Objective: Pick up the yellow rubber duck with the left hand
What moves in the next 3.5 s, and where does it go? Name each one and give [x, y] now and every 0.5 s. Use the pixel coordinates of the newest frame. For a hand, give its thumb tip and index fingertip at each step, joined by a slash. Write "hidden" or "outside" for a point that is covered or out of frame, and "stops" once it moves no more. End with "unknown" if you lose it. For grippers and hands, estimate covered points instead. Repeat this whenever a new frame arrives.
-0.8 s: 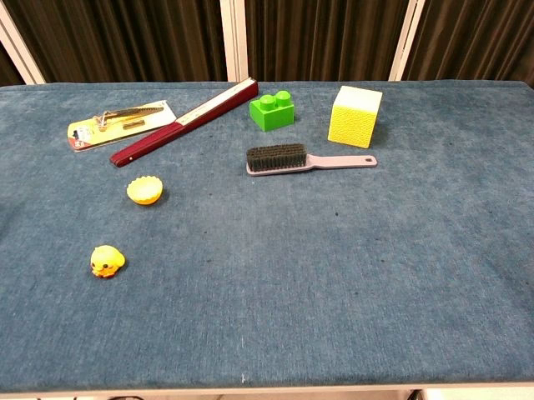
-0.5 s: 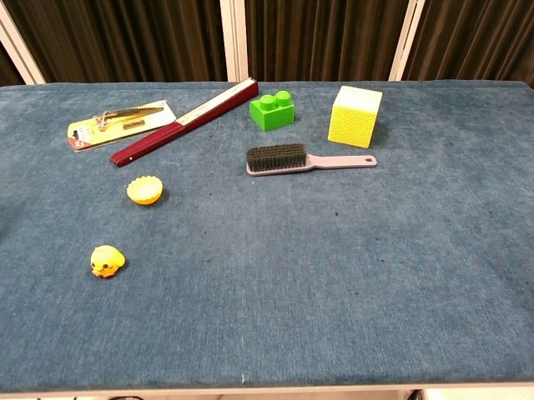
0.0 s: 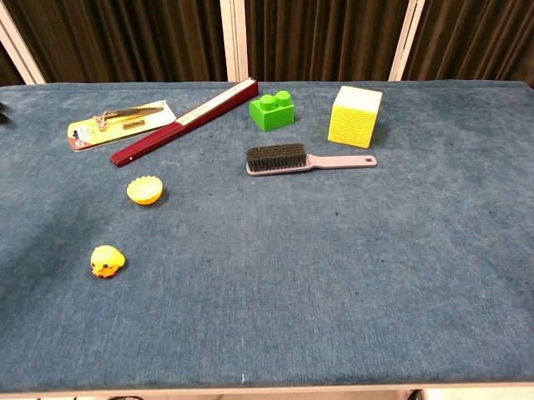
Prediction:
yellow rubber duck: [107, 262] [107, 262] [106, 262] [107, 241] [121, 193] [140, 171] [143, 177] [144, 179]
white and black robot hand: outside outside [90, 270]/[117, 239] [93, 250]/[111, 227] [109, 201]/[124, 179] [131, 178]/[142, 159] [135, 183]/[144, 165] [136, 184]/[147, 167]

